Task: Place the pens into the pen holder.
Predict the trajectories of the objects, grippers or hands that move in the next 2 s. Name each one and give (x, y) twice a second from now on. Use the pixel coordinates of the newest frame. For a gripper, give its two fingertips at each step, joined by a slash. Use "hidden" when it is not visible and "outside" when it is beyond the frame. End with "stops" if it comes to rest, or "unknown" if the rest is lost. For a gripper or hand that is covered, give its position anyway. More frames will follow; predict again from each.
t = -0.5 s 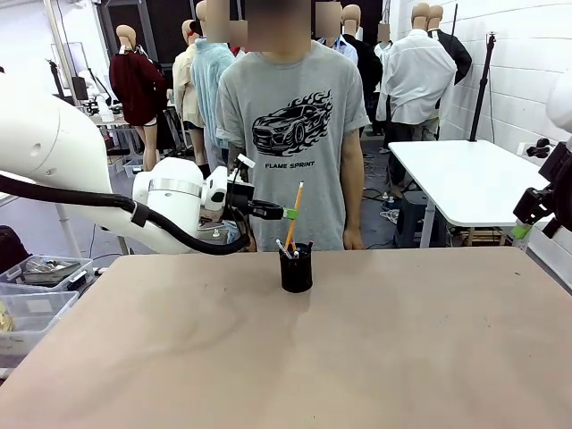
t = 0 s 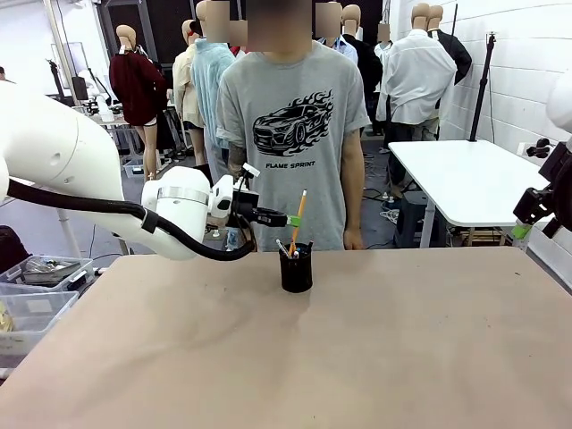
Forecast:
orange pencil with eraser: (297, 225) (298, 231) (304, 240) (307, 244) (307, 244)
robot's left gripper: (299, 221)/(298, 221) (300, 227)/(299, 226) (301, 226)/(295, 222) (279, 211)/(273, 207) (180, 228)/(170, 223)

